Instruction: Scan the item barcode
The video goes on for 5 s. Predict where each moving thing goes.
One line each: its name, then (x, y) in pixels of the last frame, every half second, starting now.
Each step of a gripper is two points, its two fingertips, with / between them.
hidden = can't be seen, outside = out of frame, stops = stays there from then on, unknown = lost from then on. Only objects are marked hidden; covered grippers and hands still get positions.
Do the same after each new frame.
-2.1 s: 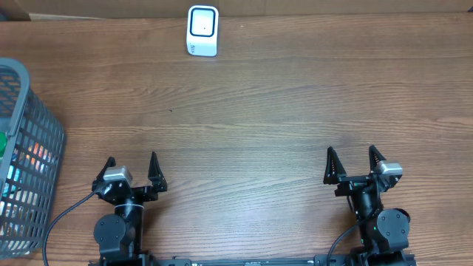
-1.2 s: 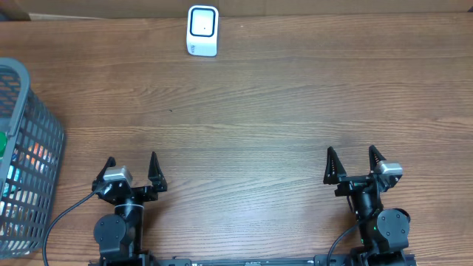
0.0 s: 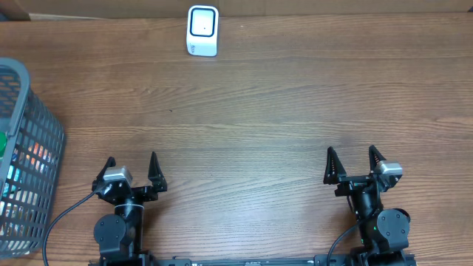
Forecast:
robot's left gripper: (114, 159)/(153, 154) (114, 159)/(153, 154) (114, 159)/(153, 154) (114, 159)/(153, 154) (115, 158)/(153, 154) (101, 152)/(144, 146) (88, 117)/(135, 107) (43, 77)/(86, 56) outside outside outside

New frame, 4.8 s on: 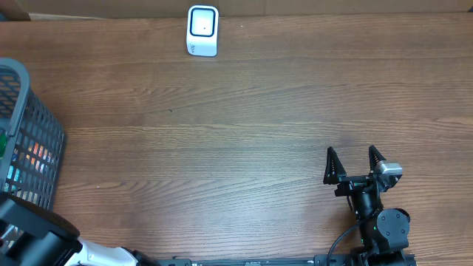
green-lidded jar: (1, 143) (1, 143) hidden hidden hidden hidden hidden hidden (255, 105) (281, 122) (285, 125)
robot's left gripper: outside outside outside/(10, 135) outside/(10, 142) outside outside (76, 64)/(107, 57) (199, 81)/(223, 84) (249, 95)/(270, 101) (275, 113)/(295, 122) (272, 119)/(303, 131)

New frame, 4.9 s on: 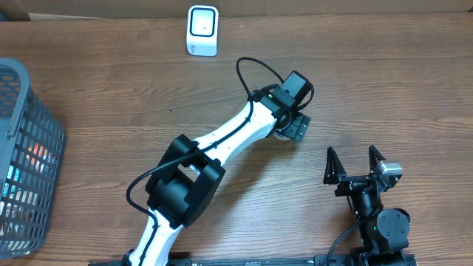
small orange packet: (38, 156) hidden (38, 156) (38, 156) (38, 156) hidden hidden hidden (160, 77) (201, 103) (222, 119)
robot's left gripper: (272, 118)/(300, 129) (258, 87)/(293, 96) (52, 63)/(96, 39) outside (10, 167)/(27, 140) (38, 164)/(48, 150) (34, 151)/(36, 149) outside (130, 67)/(132, 66) (205, 102)/(206, 101) (224, 121)/(226, 120)

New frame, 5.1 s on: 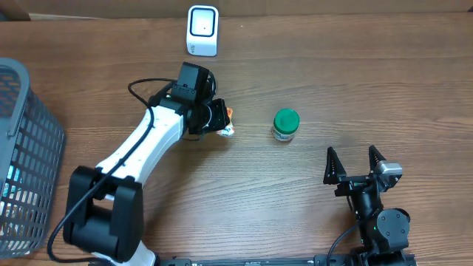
small orange packet: (225, 122) (234, 129) (253, 137) (257, 138) (262, 138) stops
robot's left gripper: (225, 122)/(226, 121) (235, 129)/(238, 128) (241, 137)/(263, 130) (214, 120)/(239, 111) (91, 61)/(125, 43) outside outside/(2, 162) outside/(12, 183) (1, 203)/(8, 190) outside outside/(5, 178)

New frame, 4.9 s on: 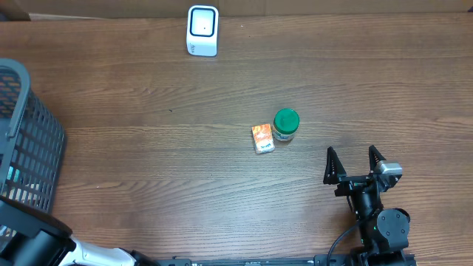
brown and cream pouch: (16, 199) (16, 199) (16, 199) hidden (100, 65) (172, 111) (206, 132) stops
robot's left gripper: outside/(3, 173) (5, 216)/(17, 191) (7, 200)/(8, 199) outside (121, 77)/(122, 76) (205, 126)/(208, 126) (188, 91)/(212, 87) outside/(16, 54) outside outside outside/(13, 171)

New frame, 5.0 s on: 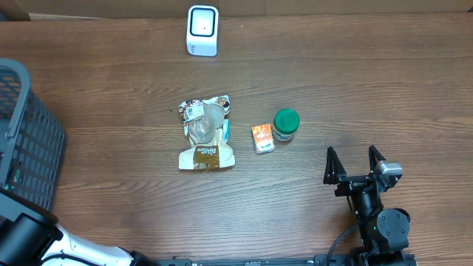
teal soft packet: (10, 180) hidden hidden hidden (143, 79) (164, 130) (167, 136) stops
robot's left gripper: outside/(13, 171) (10, 191)/(14, 187) outside/(0, 165) outside/(0, 66) (150, 105)/(150, 105) (168, 143)/(169, 143) (161, 130)/(181, 129) (150, 76)/(187, 77) (147, 77)/(185, 78) stops
robot's right gripper: (331, 150)/(368, 147) (331, 150)/(368, 147) (331, 150)/(368, 147) (331, 150)/(368, 147) (331, 150)/(368, 147) (331, 150)/(368, 147) (331, 150)/(368, 147) (331, 150)/(368, 146) (322, 151)/(358, 144) (310, 106)/(347, 98) (284, 95)/(316, 94)

